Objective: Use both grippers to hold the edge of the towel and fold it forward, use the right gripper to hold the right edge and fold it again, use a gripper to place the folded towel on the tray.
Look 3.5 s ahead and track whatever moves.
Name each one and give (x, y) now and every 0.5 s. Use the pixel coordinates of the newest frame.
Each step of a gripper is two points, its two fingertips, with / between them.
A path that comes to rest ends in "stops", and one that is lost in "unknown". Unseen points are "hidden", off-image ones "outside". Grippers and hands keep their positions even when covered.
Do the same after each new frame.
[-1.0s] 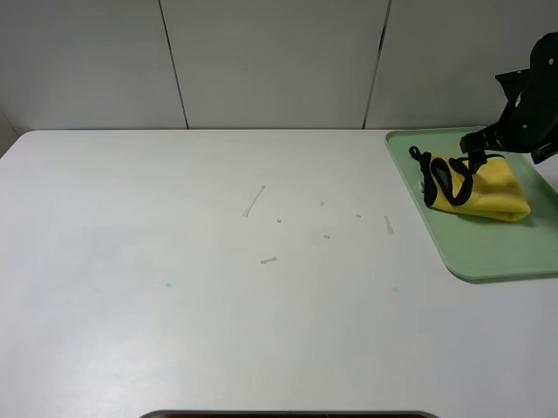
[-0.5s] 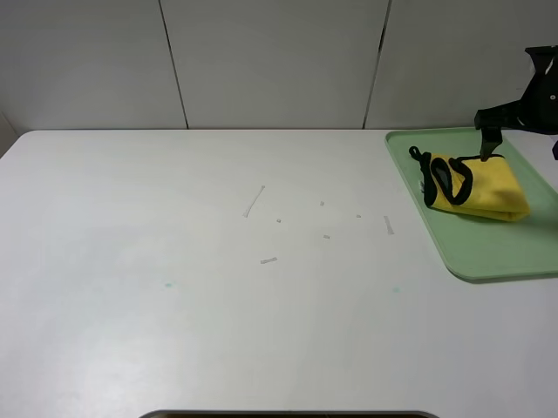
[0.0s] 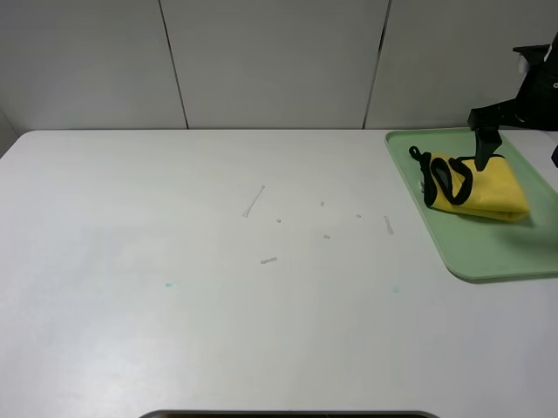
black robot gripper: (480, 171)/(556, 168) (465, 162)/(549, 155) (498, 106)/(556, 99) outside outside outside outside outside

